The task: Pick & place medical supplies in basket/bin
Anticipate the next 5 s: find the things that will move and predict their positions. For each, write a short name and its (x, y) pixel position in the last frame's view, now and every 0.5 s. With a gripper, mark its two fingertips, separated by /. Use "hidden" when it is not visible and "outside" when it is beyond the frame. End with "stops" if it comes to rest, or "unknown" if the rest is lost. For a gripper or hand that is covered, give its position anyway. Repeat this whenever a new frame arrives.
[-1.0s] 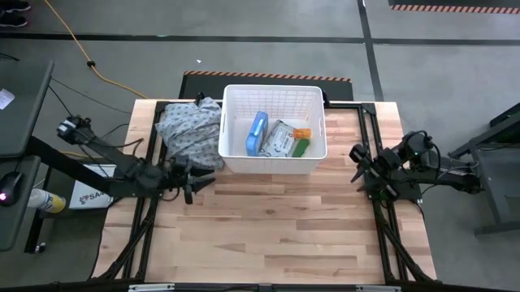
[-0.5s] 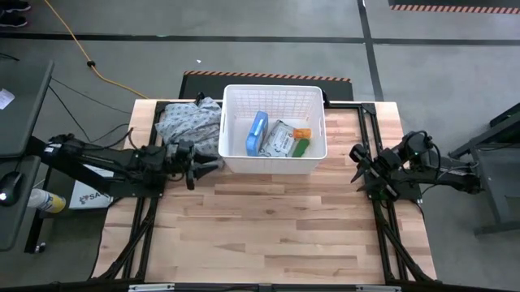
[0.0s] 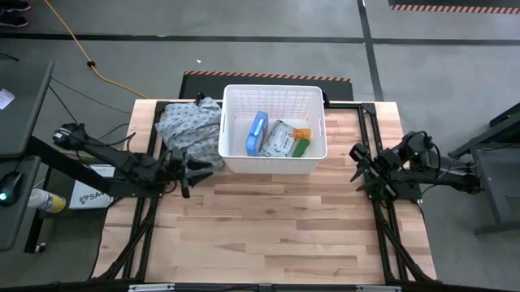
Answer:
robot's right gripper: (357, 189)/(351, 182) (349, 192)/(343, 185) (344, 192)/(339, 186) (343, 191)/(337, 185) (347, 196)/(341, 190) (333, 188)/(329, 181) (325, 175)/(323, 168) stops

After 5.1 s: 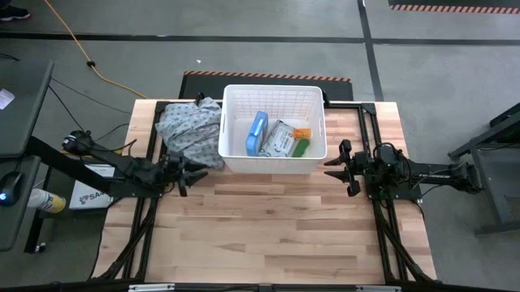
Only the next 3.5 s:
robot's left gripper: (207, 167)/(208, 175) (202, 154)/(203, 161) stops

